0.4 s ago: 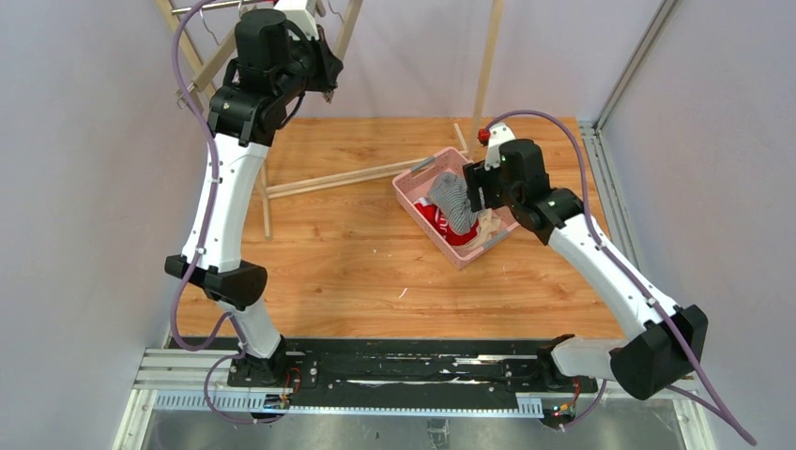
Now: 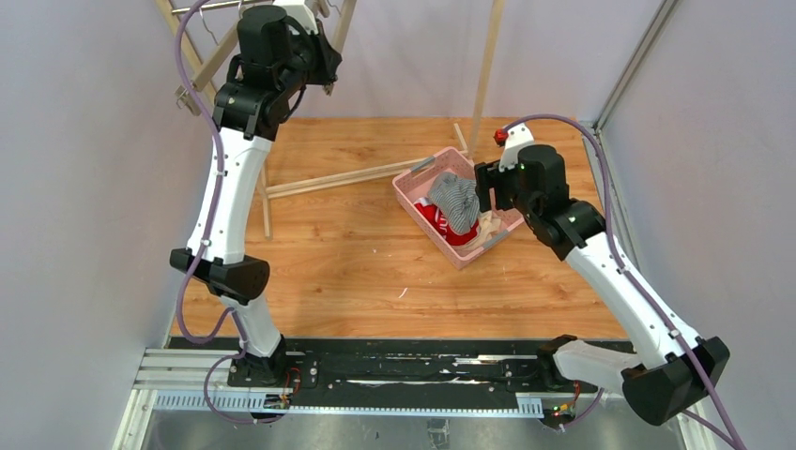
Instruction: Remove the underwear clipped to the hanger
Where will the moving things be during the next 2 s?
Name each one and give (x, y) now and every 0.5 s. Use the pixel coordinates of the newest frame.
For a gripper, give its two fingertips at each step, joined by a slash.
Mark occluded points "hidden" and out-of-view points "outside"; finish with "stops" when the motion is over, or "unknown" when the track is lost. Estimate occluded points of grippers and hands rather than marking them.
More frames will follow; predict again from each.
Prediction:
robot's left gripper: (336, 55)/(337, 55) (339, 54)/(347, 54) (322, 62)/(340, 63) (285, 115)/(303, 117) (251, 206)/(269, 204)
robot's right gripper: (478, 188)/(509, 178) (485, 183)/(518, 173) (495, 179)/(531, 170) (523, 180)/(562, 175) (558, 198)/(601, 200)

